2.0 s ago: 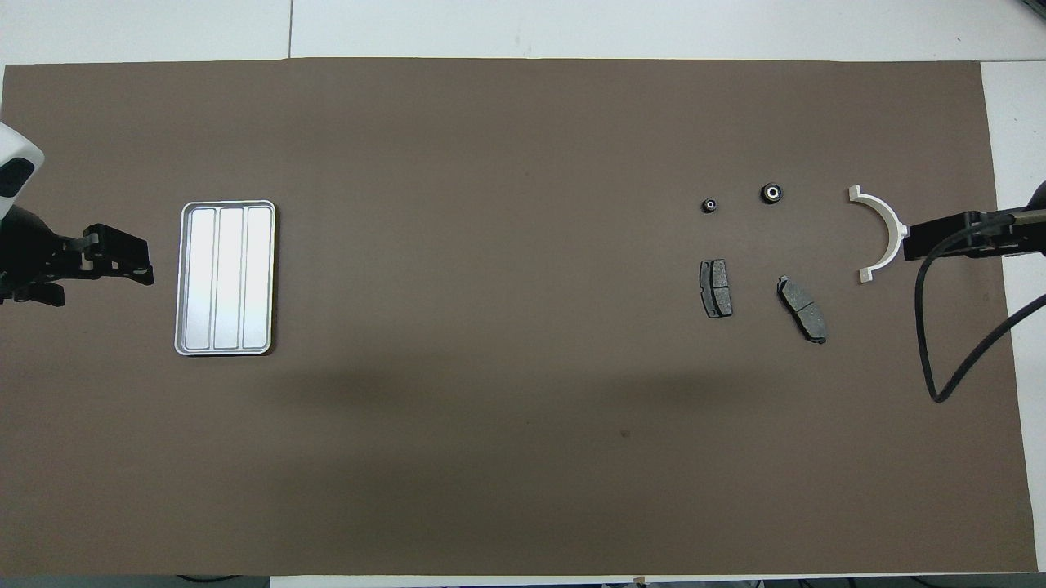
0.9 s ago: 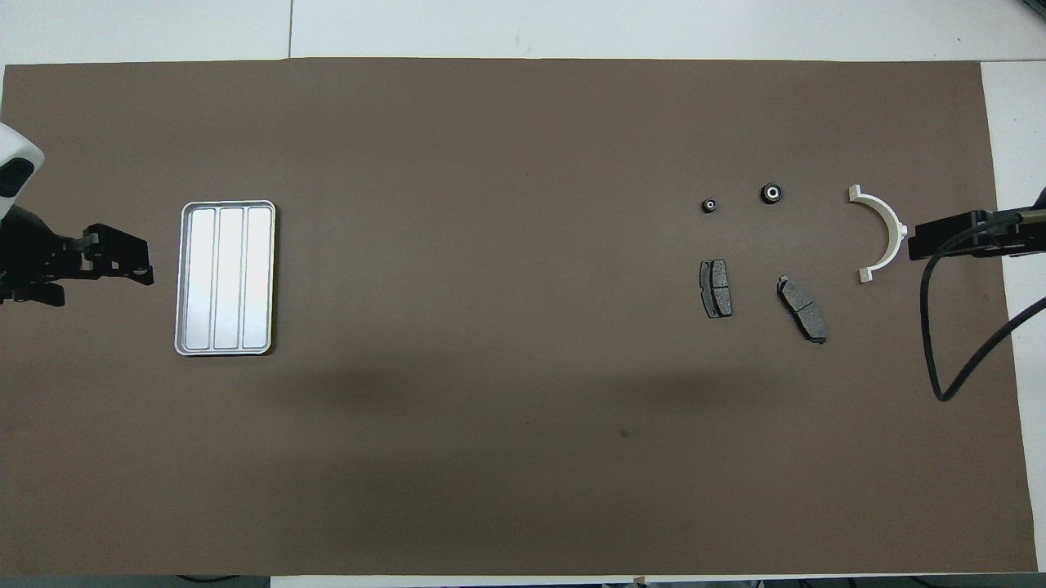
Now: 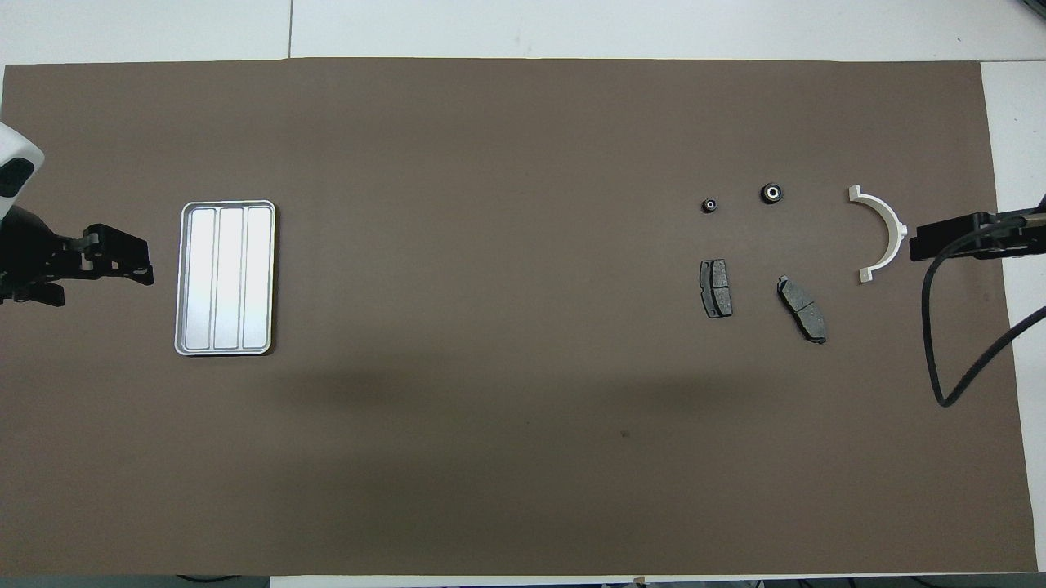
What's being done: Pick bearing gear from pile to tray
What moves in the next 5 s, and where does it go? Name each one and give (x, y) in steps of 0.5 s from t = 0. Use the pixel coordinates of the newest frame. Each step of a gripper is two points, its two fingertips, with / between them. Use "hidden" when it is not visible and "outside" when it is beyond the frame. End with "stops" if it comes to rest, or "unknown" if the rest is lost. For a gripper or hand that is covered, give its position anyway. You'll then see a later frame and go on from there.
robot's right gripper: (1012, 245)/(918, 249) (974, 242)/(882, 251) (842, 224)/(769, 230) (771, 219)/(710, 225) (738, 213)/(682, 216) (738, 206)/(684, 207) (735, 204)/(690, 204) (727, 205)/(693, 205) (718, 205)/(703, 205) (737, 196)/(720, 195) (602, 240)/(583, 233)

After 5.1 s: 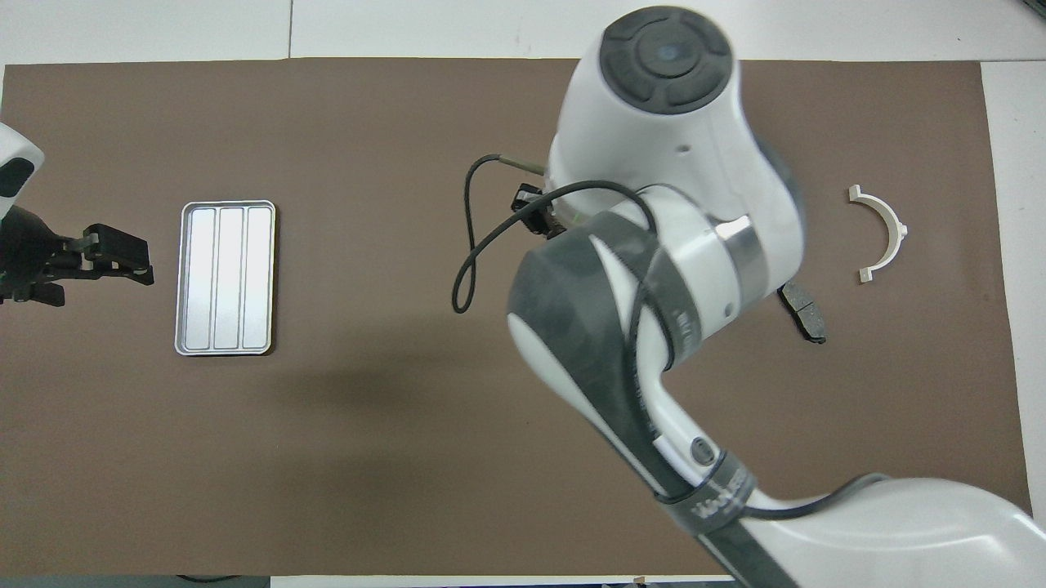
robot's left gripper: (141, 274)/(56, 294) (141, 274)/(56, 294) (141, 274)/(56, 294) (141, 274)/(56, 294) (145, 274)/(60, 294) (192, 248)/(116, 274) (387, 246)/(327, 279) (479, 278)/(430, 305) (470, 281)/(436, 299) (469, 279)/(439, 296) (464, 281)/(444, 293)
robot's right gripper: (568, 253)/(550, 245) (455, 297)/(439, 287) (448, 293)/(436, 285) (456, 295)/(444, 288) (478, 301)/(452, 285) (586, 224)/(522, 200) (796, 139)/(727, 149) (808, 165)/(750, 177) (812, 179)/(757, 188) (803, 190)/(749, 196) (796, 196)/(748, 202)

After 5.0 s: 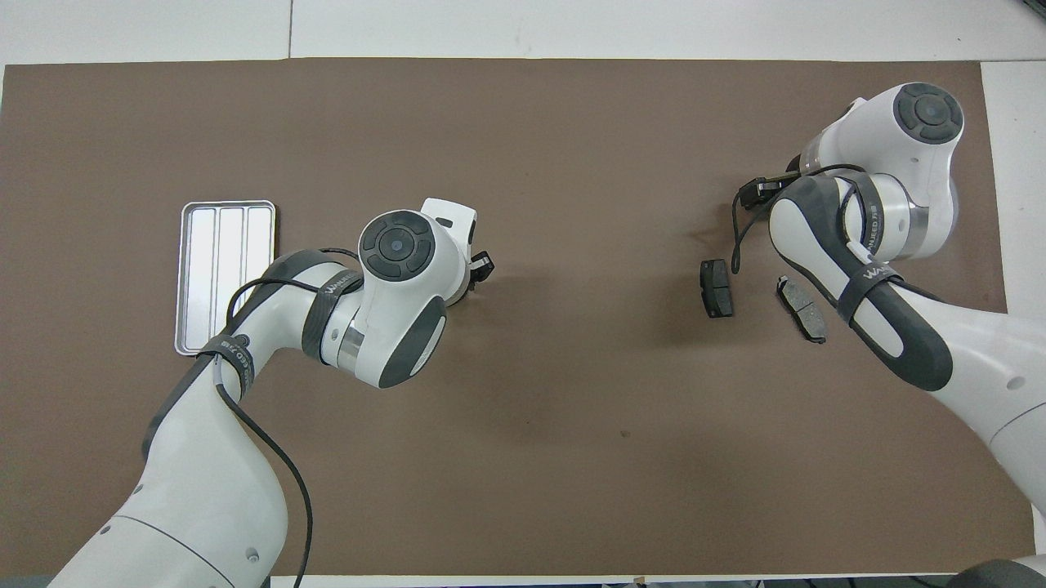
small black bearing gear: hidden hidden (373, 271) (295, 277) (230, 296) (234, 313) (234, 312) (234, 312) (234, 312) (234, 312) hidden
robot's left gripper: (464, 282)/(444, 293) (457, 288)/(444, 295) (372, 262)/(358, 268) (209, 262)/(193, 262) (226, 293)/(211, 292) (221, 312)/(203, 312) (235, 288)/(211, 290) (279, 270)/(225, 284) (304, 256)/(247, 274) (323, 254)/(273, 272) (452, 255)/(409, 275)
robot's right gripper: (796, 196)/(748, 202) (784, 196)/(764, 198) (794, 190)/(772, 193) (666, 227)/(639, 220) (491, 297)/(469, 283) (463, 303)/(444, 291) (467, 299)/(450, 288) (472, 300)/(454, 288) (484, 304)/(450, 282) (552, 255)/(498, 223) (702, 189)/(630, 177)

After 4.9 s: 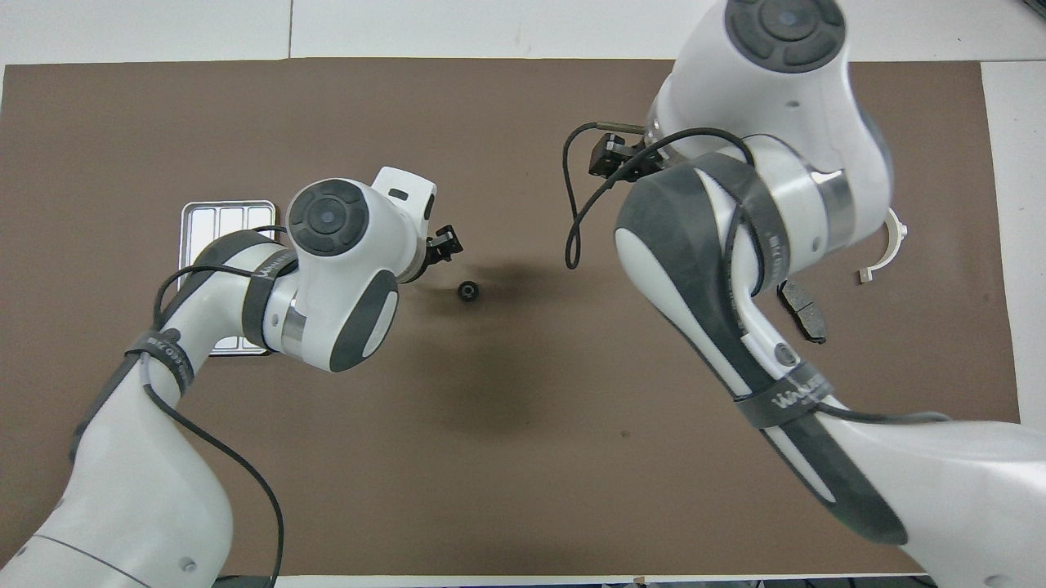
larger black bearing gear: (467, 291) (467, 291) hidden hidden hidden hidden hidden (253, 247) (221, 250) (234, 253) (234, 253)
robot's left gripper: (440, 252)/(397, 272) (482, 274)/(442, 292) (483, 285)/(447, 302) (482, 282)/(450, 297) (478, 282)/(446, 297) (469, 285)/(450, 293) (385, 252)/(364, 260) (219, 241)/(197, 245) (238, 246)/(218, 249) (240, 247)/(220, 251) (225, 232)/(164, 244)
robot's right gripper: (682, 196)/(611, 180) (839, 153)/(765, 158) (923, 156)/(838, 168) (1024, 188)/(922, 204) (1038, 215)/(933, 231) (1003, 247)/(907, 261) (991, 251)/(899, 263) stops

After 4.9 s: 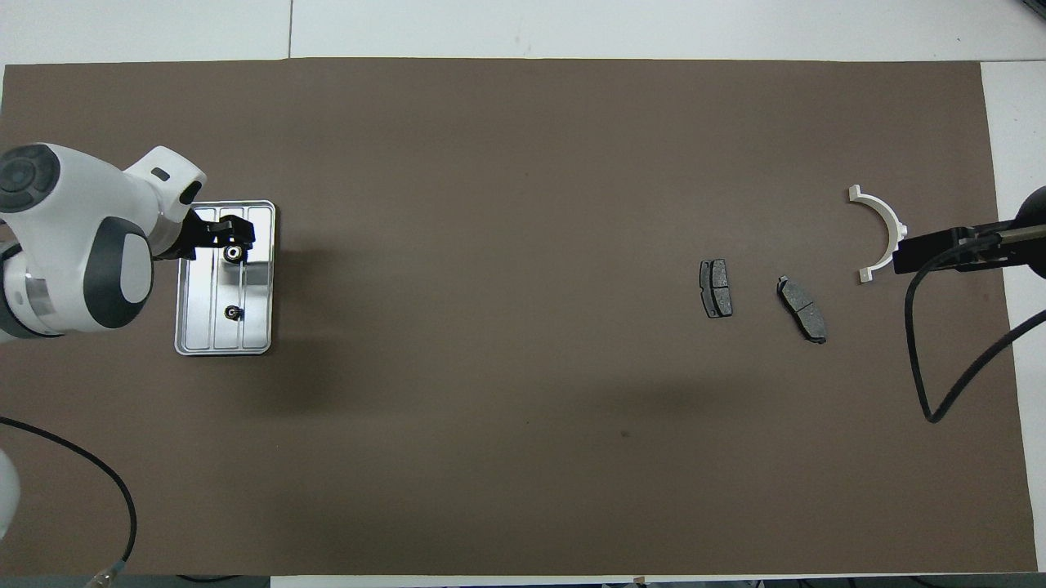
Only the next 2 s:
robot's left gripper: (243, 240)/(192, 250) (155, 243)/(80, 260) (114, 292)/(29, 310) (122, 273)/(39, 291) (117, 262)/(33, 280)

